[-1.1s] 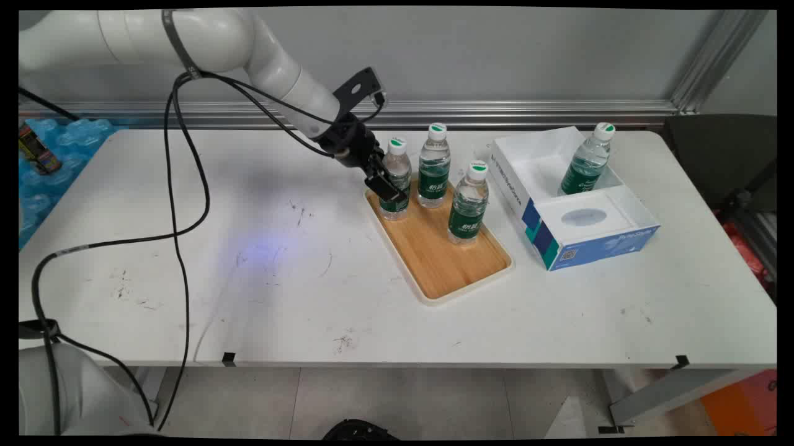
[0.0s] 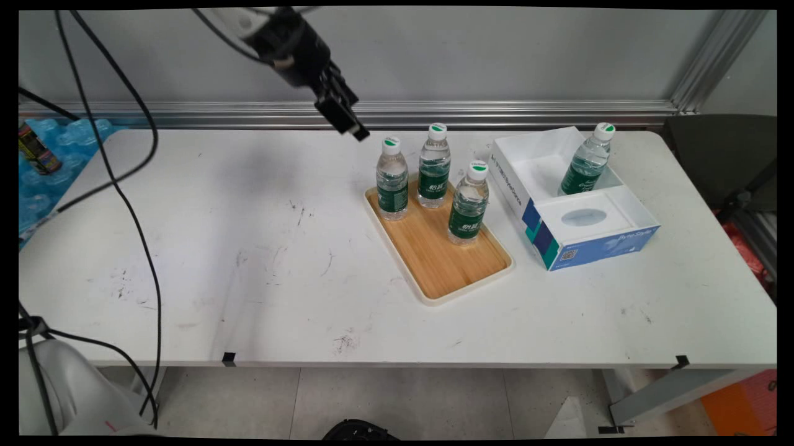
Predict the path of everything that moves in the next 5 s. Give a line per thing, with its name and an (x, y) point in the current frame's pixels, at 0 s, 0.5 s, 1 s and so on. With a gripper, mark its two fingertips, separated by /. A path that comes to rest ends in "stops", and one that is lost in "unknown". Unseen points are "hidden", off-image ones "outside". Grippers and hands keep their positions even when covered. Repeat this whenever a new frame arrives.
water bottle with green label: (587, 164) (587, 164) (587, 164) (587, 164) (587, 164) (587, 164) (587, 164) (586, 162) (590, 155) (598, 137) (604, 98)
robot gripper: (361, 139)/(367, 131) (416, 133)/(423, 126) (471, 126)/(478, 120) (520, 125)/(527, 118) (544, 144)/(548, 134) (569, 162)/(570, 150) (589, 178)/(585, 161) (594, 180)/(586, 161) (600, 171)/(591, 153) (610, 155)/(600, 136) (617, 116)/(607, 99)

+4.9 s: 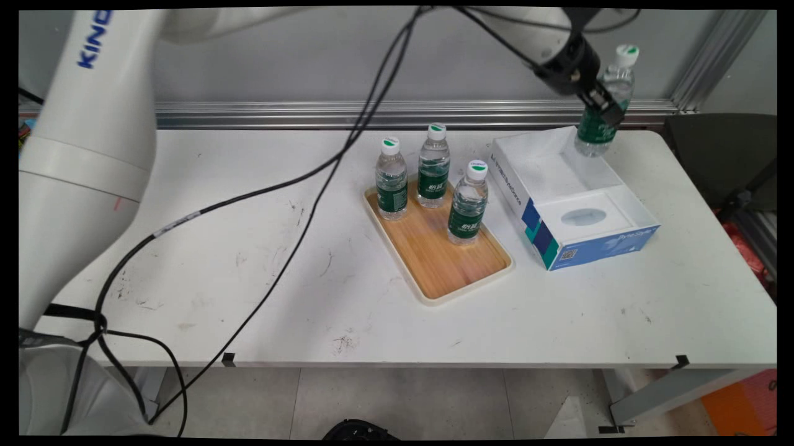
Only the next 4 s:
water bottle with green label: (604, 104) (602, 55) (546, 55) (487, 59) (434, 83) (411, 127) (413, 168) (421, 190) (429, 211)
robot gripper: (617, 123)/(607, 105) (617, 76)/(606, 59) (559, 75)/(553, 57) (496, 78)/(496, 59) (440, 106)/(446, 85) (414, 152)/(423, 130) (413, 191)/(425, 170) (421, 212)/(432, 191) (428, 232)/(439, 211)

